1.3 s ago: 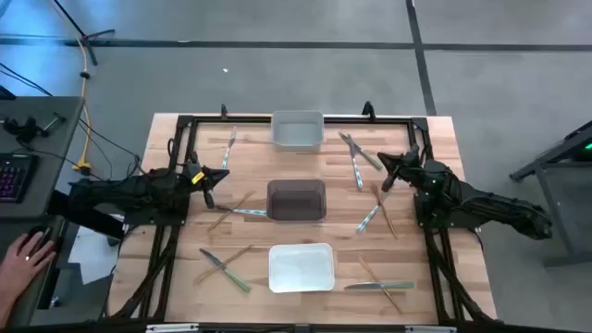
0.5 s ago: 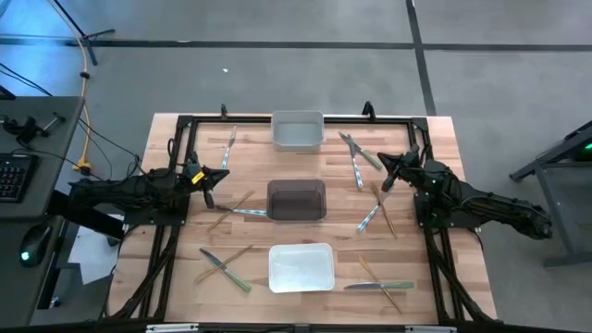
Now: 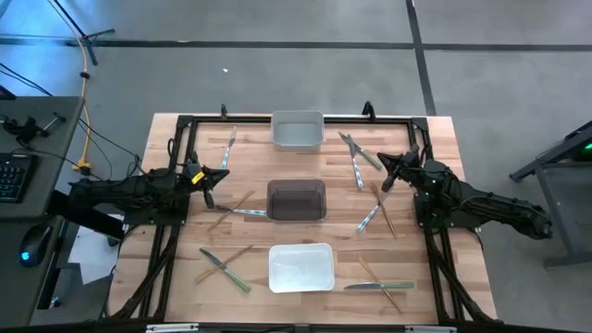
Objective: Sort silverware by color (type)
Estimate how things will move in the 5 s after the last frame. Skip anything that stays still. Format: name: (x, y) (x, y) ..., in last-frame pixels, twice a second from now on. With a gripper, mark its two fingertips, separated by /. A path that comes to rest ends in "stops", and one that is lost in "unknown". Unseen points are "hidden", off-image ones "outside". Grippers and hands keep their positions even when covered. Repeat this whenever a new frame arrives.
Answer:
wooden stick: (385, 211) (385, 211) (385, 211) (385, 211) (385, 211) (385, 211) (385, 211) (385, 211) (385, 213) (382, 209) (364, 219)
robot's left gripper: (229, 172)/(229, 172) (229, 171)/(229, 172) (229, 171)/(229, 171) (230, 173)/(230, 173) (231, 176)/(231, 176) (231, 178)/(231, 178) (235, 186)/(235, 186) stops
robot's right gripper: (377, 154)/(377, 154) (377, 154)/(377, 154) (378, 152)/(378, 152) (373, 153)/(373, 153) (362, 169)/(362, 169) (370, 200)/(370, 200) (383, 211)/(387, 208) (382, 211)/(386, 209) (384, 211)/(386, 210) (386, 209)/(386, 208) (359, 218)/(359, 218)

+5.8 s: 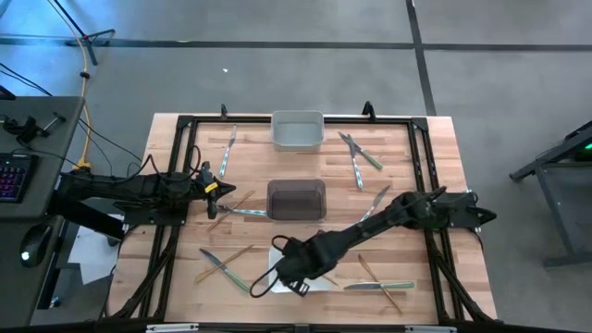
blue patterned knife: (240, 210) (240, 210) (240, 210) (240, 210) (240, 210) (240, 210) (239, 211) (235, 218) stops
robot's left gripper: (236, 188)/(236, 188) (236, 188)/(236, 188) (236, 190)/(236, 190) (241, 194)/(241, 194) (246, 194)/(246, 194) (241, 198)/(241, 201) (244, 202)/(245, 209) (246, 205)/(246, 210) (236, 222)/(234, 229) (234, 227)/(229, 235) (240, 228)/(234, 236)
robot's right gripper: (308, 268)/(308, 267) (307, 266)/(308, 265) (307, 268)/(307, 266) (297, 267)/(297, 267) (306, 243)/(306, 243) (333, 223)/(333, 223) stops

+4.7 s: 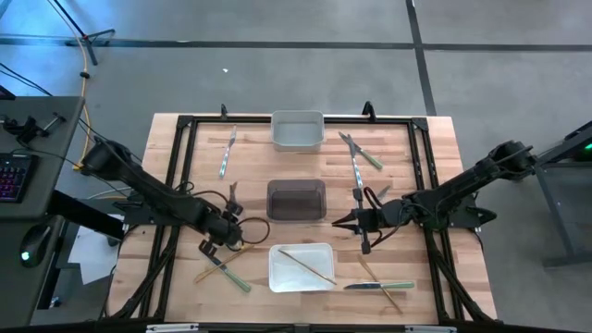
blue patterned knife: (233, 220) (236, 220) (236, 222) (240, 218) (261, 206) (283, 201) (291, 201) stops
wooden stick: (225, 208) hidden hidden (216, 227) stops
dark brown container: (296, 200) (296, 200) (296, 200) (296, 200) (296, 200) (300, 200) (306, 201) (308, 201) (303, 201) (302, 201) (297, 198)
robot's left gripper: (235, 228)/(230, 235) (241, 228)/(236, 235) (240, 230)/(239, 231) (242, 220)/(242, 221) (279, 205)/(279, 206) (299, 206)/(298, 207) (304, 204)/(303, 205) (304, 205)/(304, 206) (304, 204)/(304, 205) (306, 209)/(306, 209) (310, 203)/(309, 204)
robot's right gripper: (332, 225)/(332, 225) (332, 225)/(332, 225) (332, 225)/(332, 225) (332, 225)/(332, 225) (331, 225)/(331, 225) (331, 223)/(331, 223) (331, 223)/(331, 223) (342, 194)/(342, 194) (331, 191)/(331, 191) stops

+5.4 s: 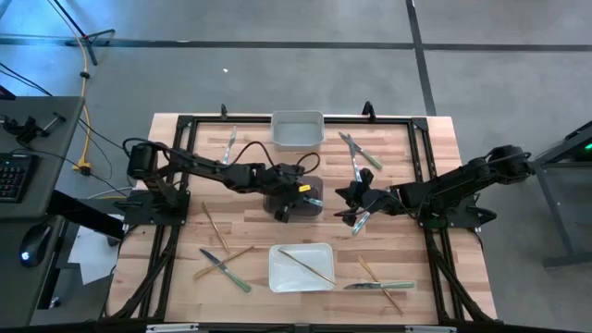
robot's left gripper: (309, 198)/(308, 201) (309, 193)/(308, 197) (276, 191)/(276, 191) (251, 185)/(251, 186) (246, 183)/(246, 184) stops
robot's right gripper: (335, 192)/(335, 192) (335, 192)/(335, 192) (329, 194)/(329, 194) (325, 196)/(325, 196) (327, 210)/(327, 210) (337, 221)/(337, 221) (375, 259)/(376, 256) (395, 290)/(398, 279) (392, 289)/(395, 280) (390, 289)/(392, 281) (388, 284)/(388, 283)

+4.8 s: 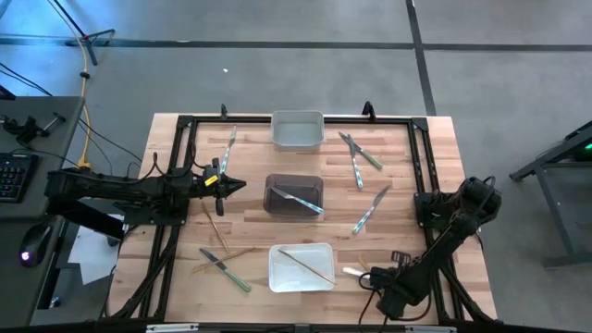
green-handled knife: (376, 278) hidden hidden (333, 147) (309, 123) (307, 122) (306, 124) (305, 125) (304, 126) (301, 128) (300, 130)
robot's right gripper: (391, 286)/(391, 283) (373, 270)/(373, 270) (350, 212)/(351, 211) (328, 154)/(328, 154) (317, 130)/(317, 130) (314, 129)/(314, 129) (313, 132)/(313, 132) (312, 134)/(313, 133) (311, 135)/(311, 134) (306, 131)/(306, 131) (305, 128)/(305, 128)

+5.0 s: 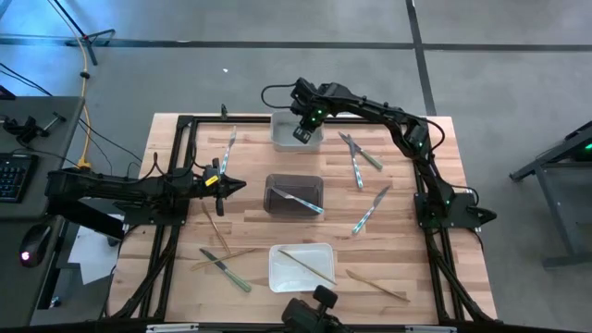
robot's left gripper: (246, 183)/(246, 184) (246, 183)/(246, 184) (246, 183)/(246, 184) (246, 183)/(246, 184) (246, 183)/(246, 184) (246, 183)/(246, 184) (246, 205)/(246, 205) (249, 237)/(248, 241) (247, 244)/(247, 252) (240, 249)/(240, 256) (238, 255)/(238, 256)
robot's right gripper: (305, 128)/(305, 128) (306, 132)/(307, 130) (305, 126)/(306, 125) (295, 137)/(295, 137) (326, 164)/(326, 164) (330, 180)/(330, 180) (329, 186)/(329, 186) stops

